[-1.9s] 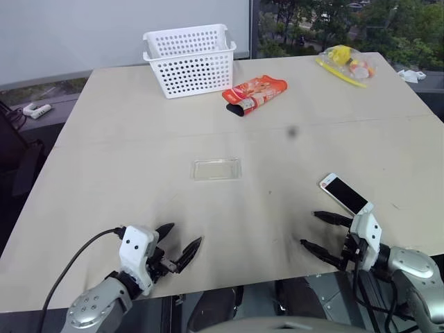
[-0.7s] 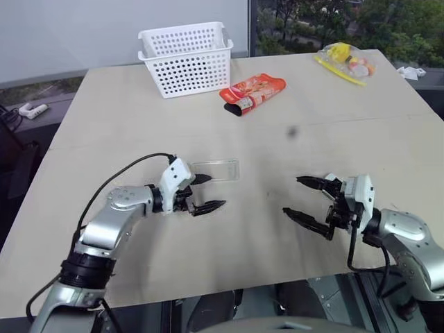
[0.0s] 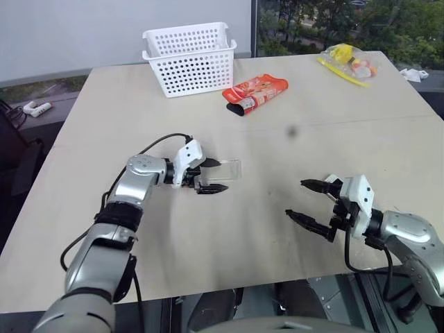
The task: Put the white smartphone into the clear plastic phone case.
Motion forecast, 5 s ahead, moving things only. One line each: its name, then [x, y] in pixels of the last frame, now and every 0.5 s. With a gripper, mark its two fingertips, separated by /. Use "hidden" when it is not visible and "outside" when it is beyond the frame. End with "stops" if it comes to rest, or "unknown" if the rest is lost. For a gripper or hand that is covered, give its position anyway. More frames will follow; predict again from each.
white smartphone: [346, 194] [350, 197] [352, 198] [345, 195] [344, 195] [302, 191] [266, 189] [259, 188] [261, 191] [267, 195] [272, 197]
clear plastic phone case: [217, 170] [228, 180] [250, 196] [243, 196] [241, 196] [239, 198] [237, 200] [237, 200] [238, 199] stops
left gripper: [221, 164]/[228, 187] [239, 186]/[240, 192] [271, 206]/[277, 225] [246, 187]/[255, 215] [225, 184]/[236, 212] [219, 181]/[231, 203] [232, 186]/[239, 196] [248, 194]/[249, 196] [251, 194]/[252, 196] [248, 192]/[249, 194] [245, 192]/[246, 194]
right gripper: [300, 182]/[285, 211] [311, 185]/[296, 212] [334, 184]/[316, 207] [357, 189]/[336, 207] [351, 189]/[336, 207] [304, 181]/[302, 204] [265, 176]/[271, 201] [257, 176]/[266, 199] [261, 179]/[268, 203] [264, 182]/[270, 207] [254, 181]/[262, 211]

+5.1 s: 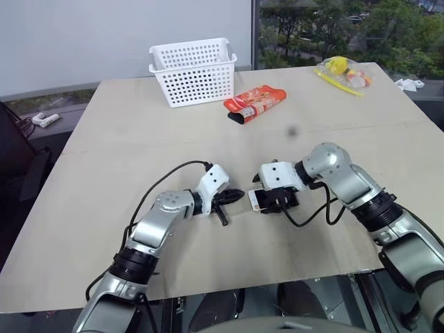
white smartphone: [273, 198] [271, 196] [273, 196] [273, 192] [268, 189] [263, 192] [263, 192] [263, 192] [267, 192] [265, 192] [257, 194]
clear plastic phone case: [241, 201] [239, 201] [241, 200] [238, 202] [237, 202] [236, 203] [235, 204] [235, 204] [239, 203] [235, 204] [229, 205]
left gripper: [244, 192]/[245, 194] [242, 198]/[243, 200] [243, 198]/[243, 200] [250, 191]/[251, 193] [250, 194]/[250, 196] [253, 198]/[253, 200] [252, 194]/[253, 196] [251, 196]/[251, 198] [251, 199]/[252, 201] [249, 199]/[250, 201] [246, 200]/[246, 202]
right gripper: [253, 181]/[261, 212] [268, 182]/[275, 212] [271, 184]/[278, 210] [272, 179]/[279, 204] [266, 177]/[274, 202] [264, 178]/[271, 203] [263, 179]/[270, 203] [263, 178]/[271, 203] [272, 174]/[279, 200] [282, 173]/[286, 194] [275, 179]/[277, 192]

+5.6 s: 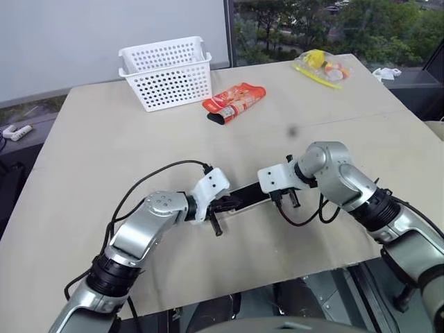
white smartphone: [248, 196] [243, 197] [240, 197] [239, 197] [240, 197] [244, 198] [243, 199] [247, 196] [251, 194] stops
clear plastic phone case: [221, 207] [213, 209] [211, 209] [211, 209] [220, 206] [243, 200] [243, 200] [247, 198] [251, 195] stops
left gripper: [241, 200]/[242, 202] [235, 200]/[236, 202] [222, 190]/[223, 192] [188, 182]/[189, 184] [193, 207]/[194, 210] [217, 200]/[218, 203] [203, 198]/[203, 200] [211, 194]/[212, 196] [224, 191]/[225, 194] [225, 192]/[225, 194] [224, 197]/[225, 199]
right gripper: [265, 187]/[266, 190] [261, 189]/[262, 191] [260, 189]/[261, 191] [261, 188]/[262, 191] [262, 189]/[262, 191] [266, 191]/[266, 194] [284, 180]/[284, 182] [281, 185]/[281, 187] [282, 187]/[282, 189] [291, 182]/[291, 184] [275, 180]/[274, 182]

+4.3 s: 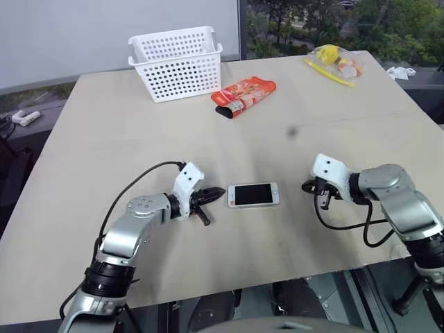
left gripper: [225, 189]/[225, 191] [225, 195]/[225, 197] [224, 200]/[225, 202] [225, 200]/[226, 202] [226, 200]/[226, 202] [226, 199]/[226, 201] [226, 199]/[227, 201] [233, 187]/[234, 190] [237, 188]/[238, 190] [241, 191]/[241, 193] [244, 195]/[245, 197]
right gripper: [302, 186]/[302, 188] [275, 176]/[275, 178] [274, 185]/[273, 187] [275, 189]/[274, 191] [276, 192]/[276, 194] [276, 193]/[275, 195] [269, 194]/[269, 196] [263, 197]/[263, 199] [265, 198]/[265, 200] [270, 197]/[269, 199] [274, 197]/[273, 199]

